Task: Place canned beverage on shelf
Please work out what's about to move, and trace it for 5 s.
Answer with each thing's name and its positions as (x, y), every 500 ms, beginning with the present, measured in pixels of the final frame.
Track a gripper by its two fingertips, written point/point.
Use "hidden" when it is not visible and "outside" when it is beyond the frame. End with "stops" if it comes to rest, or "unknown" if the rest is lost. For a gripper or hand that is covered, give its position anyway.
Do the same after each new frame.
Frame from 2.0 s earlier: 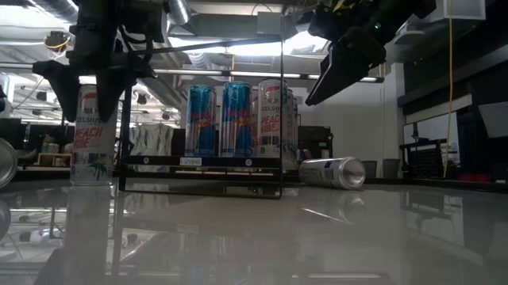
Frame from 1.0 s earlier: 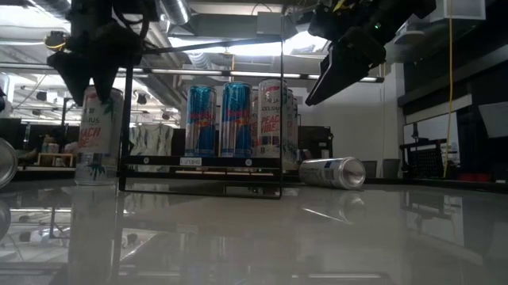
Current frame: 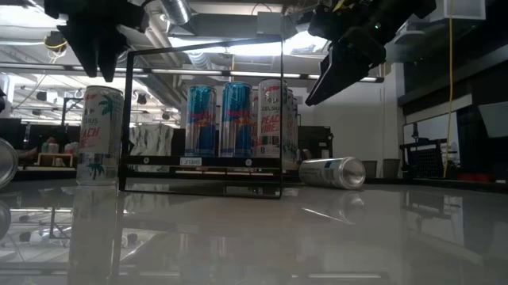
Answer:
robot's left gripper: (110, 82)/(94, 77) (105, 89)/(85, 82) (109, 90)/(89, 83) (115, 94)/(95, 88) (116, 95)/(95, 89) (116, 95)/(95, 88) (117, 101)/(96, 94) (115, 106)/(98, 99) (115, 105)/(102, 100) (112, 105)/(105, 101) (111, 105)/(108, 101)

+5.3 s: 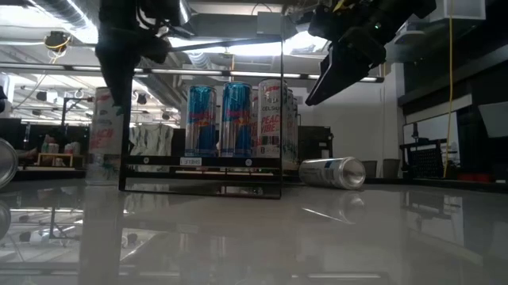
white Celsius Peach Vibe can: (108, 136) (128, 138) (148, 139) (146, 142) (144, 142) (144, 142) (144, 142) (144, 142) (145, 142) (148, 143) (151, 143)
robot's left gripper: (121, 107)/(121, 103) (145, 111)/(150, 108) (150, 113)/(157, 109) (152, 112)/(161, 108) (158, 109)/(166, 104) (146, 87)/(151, 86) (129, 83)/(134, 83) (118, 87)/(118, 86) (132, 119)/(124, 123) (141, 124)/(136, 130) (144, 126)/(143, 126)

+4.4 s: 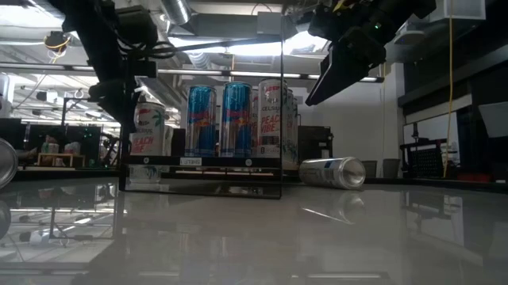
white Celsius Peach Vibe can: (147, 142) (150, 143) (152, 143) (152, 143) (153, 140) (169, 118) (195, 101) (205, 117) (208, 120) (211, 120) (215, 120)
robot's left gripper: (141, 125)/(134, 131) (143, 125)/(143, 127) (146, 125)/(150, 123) (155, 121)/(164, 116) (155, 120)/(162, 117) (172, 91)/(178, 88) (194, 68)/(200, 62) (216, 88)/(222, 81) (217, 93)/(224, 86) (220, 95)/(226, 88) (224, 99)/(232, 91)

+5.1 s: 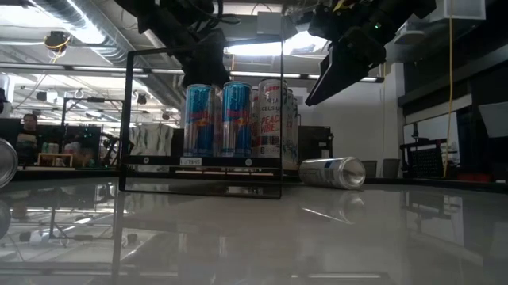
white Celsius Peach Vibe can: (216, 120) (223, 120) (228, 120) (229, 120) (230, 120) (232, 120) (234, 120) (239, 120) stops
robot's left gripper: (224, 99)/(232, 91) (232, 90)/(241, 81) (220, 70)/(230, 61) (191, 96)/(202, 95) (203, 112)/(214, 110) (211, 109)/(221, 105) (211, 109)/(222, 104) (217, 115)/(227, 109) (205, 109)/(216, 104) (142, 105)/(149, 98) (158, 123)/(167, 112)

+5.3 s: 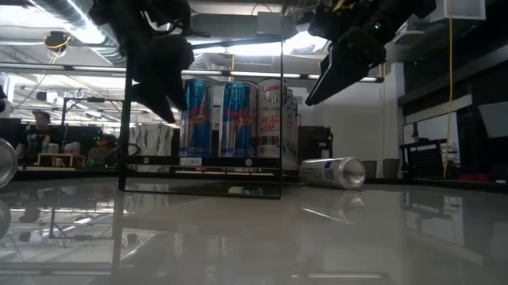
robot's left gripper: (173, 122)/(184, 110) (185, 127)/(197, 116) (195, 126)/(208, 114) (200, 123)/(212, 110) (181, 113)/(191, 99) (174, 86)/(181, 68) (173, 79)/(180, 61) stops
robot's right gripper: (312, 104)/(308, 105) (311, 103)/(307, 104) (311, 103)/(307, 104) (311, 103)/(307, 104) (314, 102)/(310, 104) (332, 77)/(332, 77) (331, 96)/(347, 101) (327, 134)/(345, 135) (355, 148)/(369, 144) (347, 164)/(366, 169) (329, 143)/(351, 153)

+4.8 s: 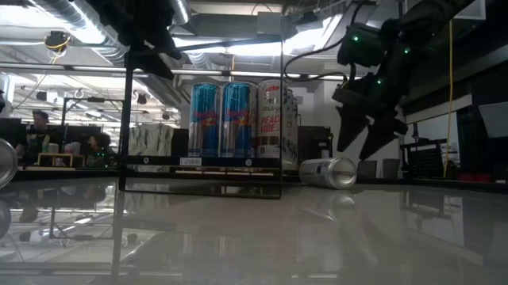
silver can with blue label: (328, 173) (328, 173) (329, 173) (331, 173) (334, 173) (339, 139) (345, 91) (340, 38) (328, 14) (311, 3) (303, 1)
robot's left gripper: (174, 78)/(179, 59) (174, 78)/(180, 59) (174, 78)/(180, 59) (174, 78)/(179, 59) (174, 78)/(180, 59) (174, 78)/(180, 59) (180, 73)/(185, 54) (211, 22)/(209, 2) outside outside (251, 2)/outside
robot's right gripper: (339, 151)/(360, 159) (322, 145)/(344, 155) (318, 170)/(342, 175) (325, 180)/(349, 182) (334, 184)/(352, 185) (343, 173)/(359, 174) (351, 101)/(362, 116) outside/(355, 34) outside/(342, 28) outside/(326, 14) outside/(316, 8)

